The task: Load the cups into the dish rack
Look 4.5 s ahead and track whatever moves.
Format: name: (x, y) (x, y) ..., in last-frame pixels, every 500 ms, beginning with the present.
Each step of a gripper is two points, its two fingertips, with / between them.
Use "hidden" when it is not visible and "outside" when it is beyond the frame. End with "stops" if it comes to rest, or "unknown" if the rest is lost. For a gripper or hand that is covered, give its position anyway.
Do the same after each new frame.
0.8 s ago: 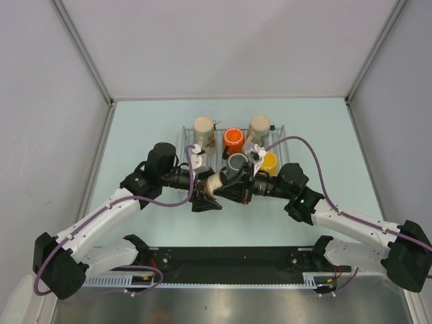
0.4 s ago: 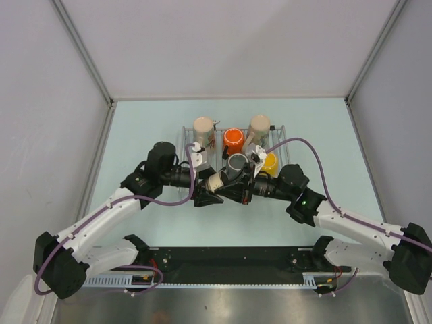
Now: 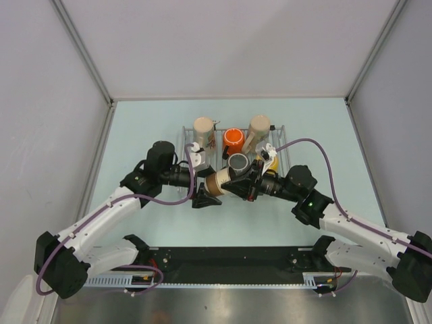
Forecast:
cream cup with brown band: (217, 182) (213, 178) (203, 168) (197, 156) (196, 157) (204, 166) (200, 173) stops
robot's left gripper: (221, 180)/(222, 202) (215, 177)/(215, 193) (201, 167)/(202, 182) (193, 153)/(197, 168) (190, 156)/(197, 168) (192, 161)/(199, 174) (191, 166)/(197, 180) (193, 162)/(202, 182) (188, 140)/(203, 161) (183, 142)/(201, 161)
robot's right gripper: (222, 184)/(222, 183) (219, 181)/(219, 181) (212, 176)/(212, 176) (222, 171)/(226, 169) (253, 158)/(259, 155) (253, 161)/(259, 159) (253, 161)/(260, 159) (249, 163)/(257, 161) (240, 167)/(258, 162) (246, 164)/(268, 160)

